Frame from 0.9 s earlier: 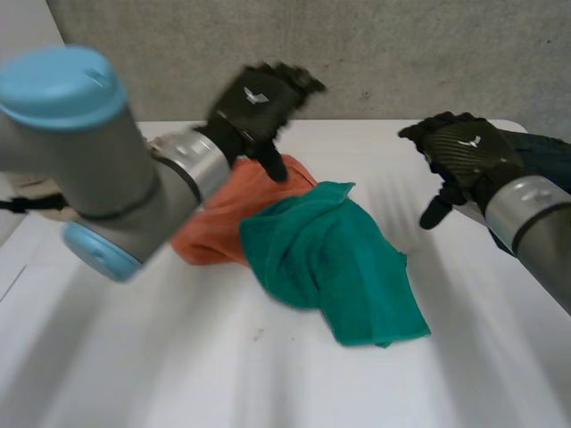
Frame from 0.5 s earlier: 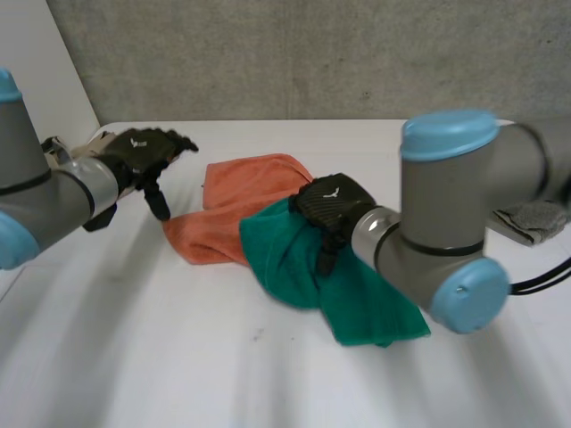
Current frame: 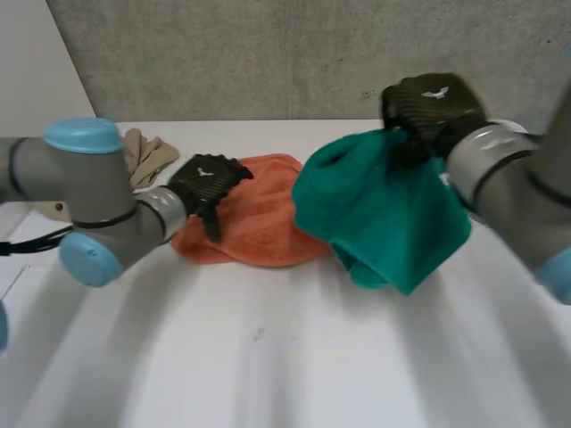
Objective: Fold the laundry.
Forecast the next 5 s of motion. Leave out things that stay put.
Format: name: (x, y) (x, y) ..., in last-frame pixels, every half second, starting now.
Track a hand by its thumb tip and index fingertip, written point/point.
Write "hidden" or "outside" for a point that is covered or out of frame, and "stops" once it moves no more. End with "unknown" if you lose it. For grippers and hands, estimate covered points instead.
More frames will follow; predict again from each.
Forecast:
green towel: (382, 207) (432, 245) (403, 262) (383, 260) (370, 267) (352, 246) (303, 136) (292, 259) (290, 259) (305, 249) (330, 231)
orange towel: (259, 214) (266, 217) (132, 183) (81, 177) (82, 183) stops
left robot hand: (214, 238)/(252, 177) (288, 246)/(314, 214) (98, 148)/(105, 127) (151, 193)/(168, 143) (262, 266)/(295, 194) (279, 244)/(309, 186) (221, 118)/(231, 81) (224, 290)/(252, 214) (160, 254)/(191, 180) (148, 239)/(183, 173) (198, 249)/(228, 205)
right robot hand: (396, 160)/(387, 134) (437, 202)/(432, 177) (404, 221)/(393, 194) (381, 218)/(367, 191) (404, 241)/(385, 185) (427, 260)/(406, 194) (437, 131)/(426, 98) (427, 299)/(393, 247) (339, 270)/(311, 236) (308, 226)/(288, 205) (352, 178)/(340, 160)

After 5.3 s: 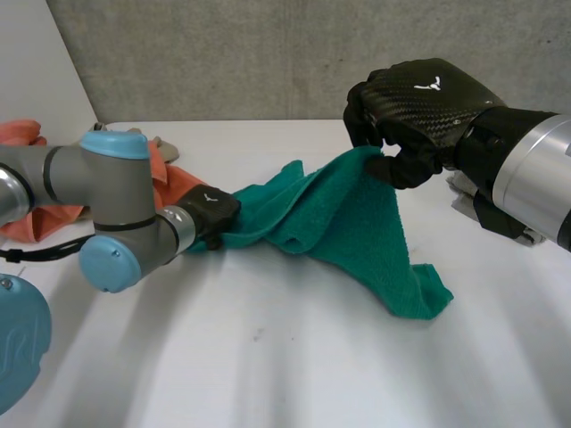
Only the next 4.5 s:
green towel: (332, 226) (321, 96) (292, 170) (294, 206) (294, 206) (290, 197) (300, 218) (304, 181) (293, 136) (317, 285)
left robot hand: (214, 247)/(234, 223) outside (164, 237)/(182, 203) (148, 217)/(165, 189) (143, 203)/(158, 180) (143, 207)/(157, 183) (141, 239)/(161, 210) (115, 174)/(135, 148) (84, 128)/(102, 110) (96, 355)/(134, 326)
right robot hand: (369, 168)/(361, 148) (451, 12)/(446, 0) (404, 264)/(382, 226) (422, 274)/(408, 231) (404, 267)/(393, 226) (411, 240)/(400, 212) (452, 247)/(434, 226) (499, 191)/(476, 166) (507, 150)/(489, 127) (530, 350)/(492, 326)

